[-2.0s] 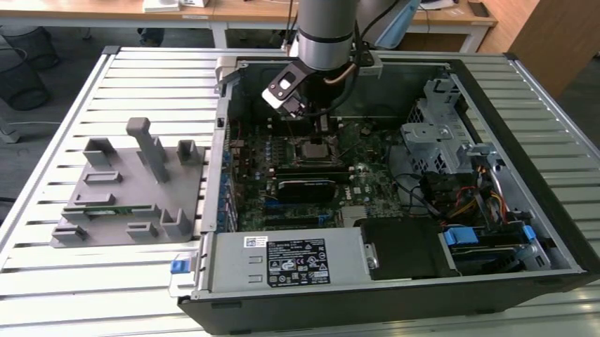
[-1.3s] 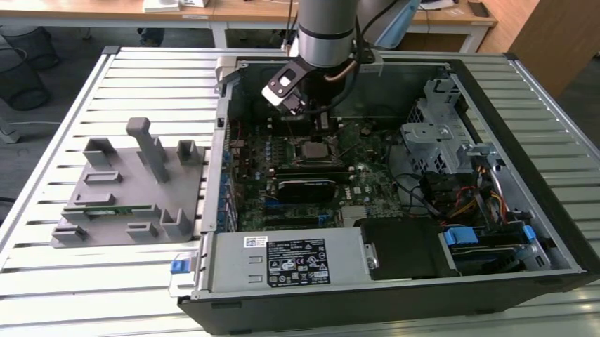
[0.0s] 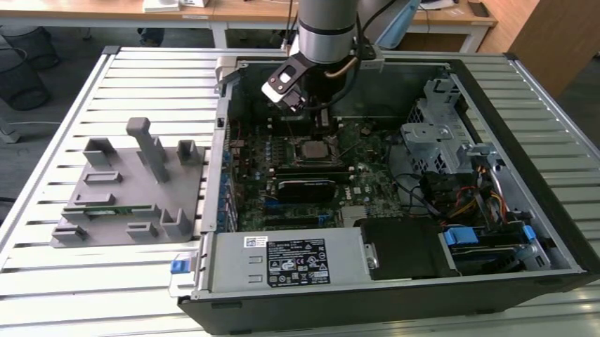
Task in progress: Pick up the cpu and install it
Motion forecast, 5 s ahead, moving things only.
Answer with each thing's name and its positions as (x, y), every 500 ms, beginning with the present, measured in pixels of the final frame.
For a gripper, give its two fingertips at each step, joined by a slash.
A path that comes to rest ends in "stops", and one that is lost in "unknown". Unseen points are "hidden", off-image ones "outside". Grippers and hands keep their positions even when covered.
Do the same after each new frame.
gripper: (316, 138)/(316, 138) (316, 136)/(316, 136) (317, 132)/(317, 132) (318, 125)/(318, 125) (318, 122)/(318, 121) (319, 124)/(319, 123) (322, 125)/(322, 125) (333, 125)/(333, 125) (340, 126)/(340, 126) (344, 126)/(344, 126) (347, 127)/(347, 127)

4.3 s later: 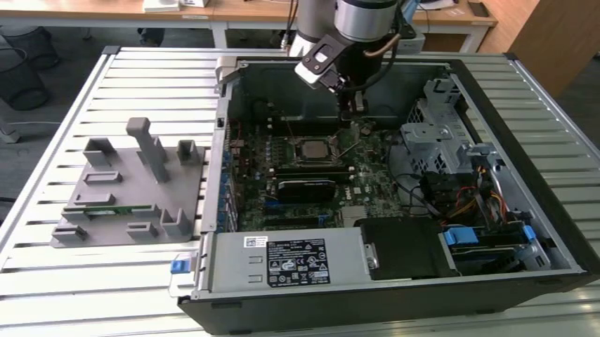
gripper: (343, 126)/(343, 126) (346, 127)/(346, 127) (350, 127)/(350, 127) (356, 126)/(356, 126) (358, 127)/(358, 127) (363, 127)/(363, 127) (367, 127)/(367, 127) (367, 130)/(367, 129) (366, 133)/(366, 132) (363, 132)/(363, 132) (361, 130)/(361, 130)

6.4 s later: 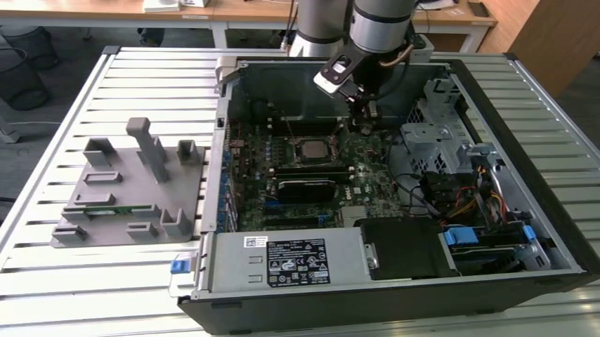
metal CPU socket retention plate: (337, 137) (336, 136) (334, 136) (332, 136) (321, 141) (316, 145) stops
gripper: (354, 130)/(354, 130) (351, 130)/(351, 130) (349, 130)/(349, 130) (345, 131)/(345, 130) (342, 131)/(342, 130) (338, 131)/(338, 130) (331, 131)/(331, 131) (320, 132)/(320, 132) (315, 134)/(315, 133) (312, 137)/(312, 137) (307, 139)/(307, 139)

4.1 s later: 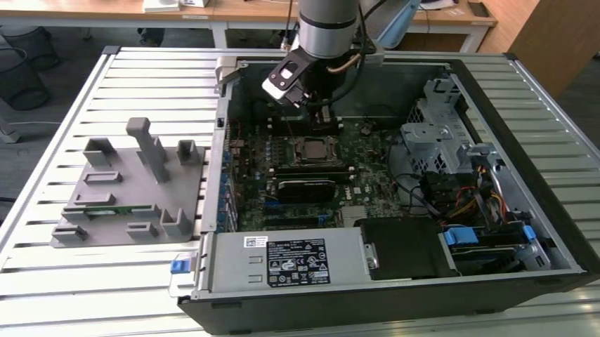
gripper: (315, 134)/(315, 134) (311, 138)/(311, 137) (307, 139)/(307, 139) (306, 141)/(306, 140) (305, 143)/(305, 143) (304, 145)/(304, 145) (303, 146)/(303, 146) stops

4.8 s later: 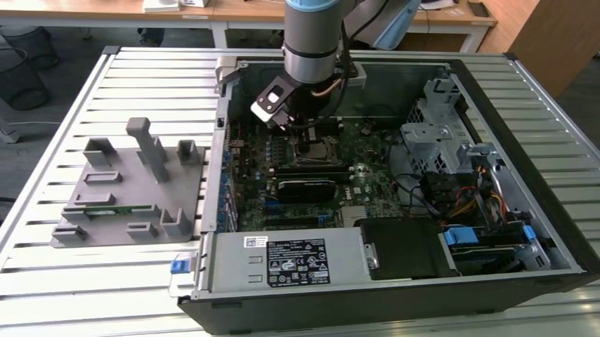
gripper: (303, 150)/(303, 149) (304, 150)/(304, 150) (305, 149)/(305, 149) (306, 146)/(306, 146) (309, 145)/(308, 145) (312, 145)/(312, 145) (315, 145)/(315, 145) (317, 145)/(317, 145) (318, 145)/(318, 145) (318, 144)/(318, 144) (319, 140)/(319, 140)

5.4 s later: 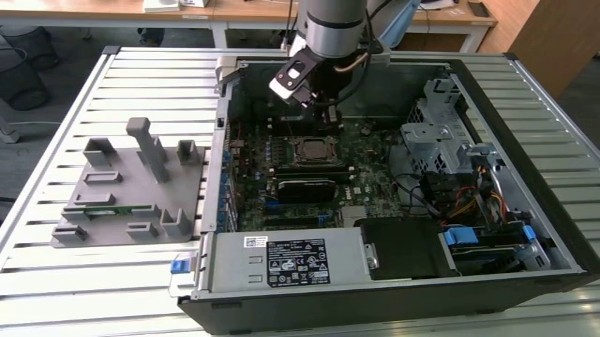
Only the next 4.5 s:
gripper: (320, 135)/(319, 135) (320, 129)/(320, 129) (321, 124)/(321, 124) stops

